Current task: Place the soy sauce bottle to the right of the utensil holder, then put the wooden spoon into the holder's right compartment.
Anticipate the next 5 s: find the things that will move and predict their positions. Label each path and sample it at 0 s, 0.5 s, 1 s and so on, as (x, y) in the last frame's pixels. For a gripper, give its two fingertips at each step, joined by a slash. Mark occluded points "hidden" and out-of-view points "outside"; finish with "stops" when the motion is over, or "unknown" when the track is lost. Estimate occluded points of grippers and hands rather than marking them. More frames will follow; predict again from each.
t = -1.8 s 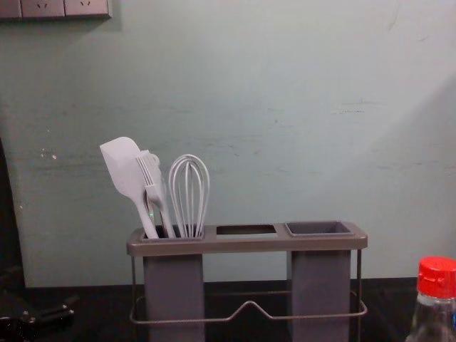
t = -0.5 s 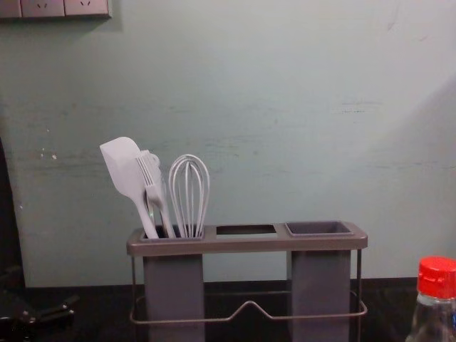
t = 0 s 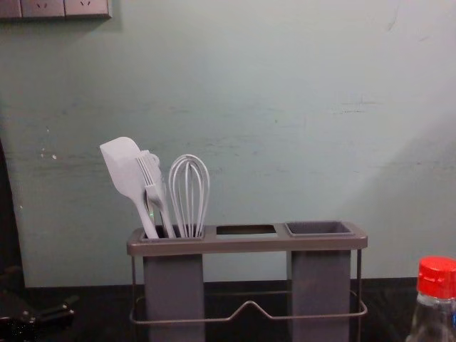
right gripper: outside outside outside outside outside outside (431, 226)/(450, 209) (397, 263)/(435, 242) (384, 284)/(430, 258) (390, 281)/(422, 263) (409, 257)/(435, 241)

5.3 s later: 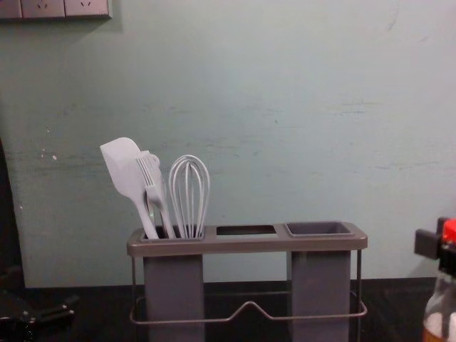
soy sauce bottle with red cap: (444, 296) (446, 306) (437, 286) (405, 284) (394, 285) stops
right gripper: (420, 242)/(443, 227) (432, 226)/(451, 214) (416, 220)/(438, 212) (385, 219)/(408, 214) (375, 219)/(401, 215) (371, 201)/(406, 197) (374, 191)/(418, 181) (353, 276)/(380, 244) outside outside outside

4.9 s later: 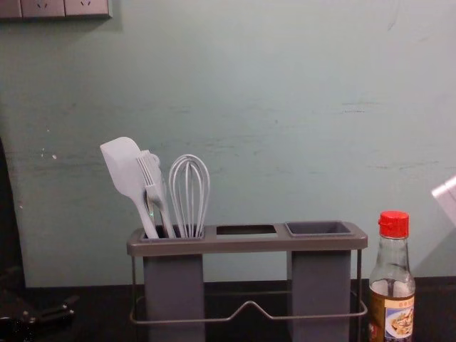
wooden spoon: hidden hidden hidden hidden hidden hidden hidden hidden (329, 333) (349, 290) (373, 234)
right gripper: outside outside outside outside outside outside outside outside (294, 341)/(351, 335) (300, 284)/(359, 256) (310, 197)/(379, 162)

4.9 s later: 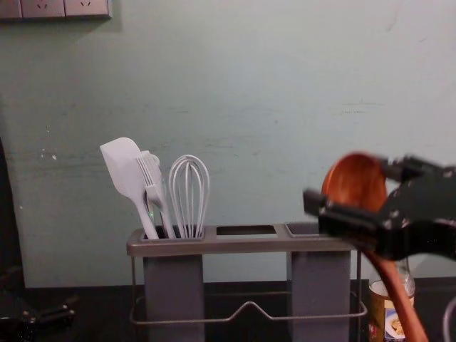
wooden spoon: (372, 237) (378, 222) (378, 222) (354, 172) (333, 138) (315, 128) (298, 118) (298, 172) (301, 204) (305, 221) (304, 234)
right gripper: (309, 202)/(378, 167) (314, 176)/(383, 140) (314, 176)/(383, 140) (295, 119)/(359, 90) (278, 82)/(338, 57) (264, 74)/(322, 50) (251, 66)/(305, 43) (250, 120)/(301, 97) (252, 154)/(301, 129) (257, 172)/(304, 145) (267, 154)/(319, 126)

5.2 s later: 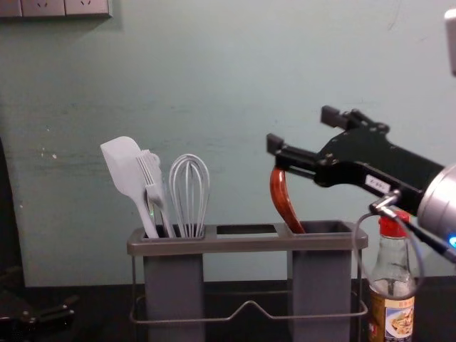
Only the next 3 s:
right gripper: (271, 143)/(326, 115) (373, 120)/(436, 95) (449, 171)/(455, 151) (450, 242)/(455, 226) (449, 287)/(455, 272) stops

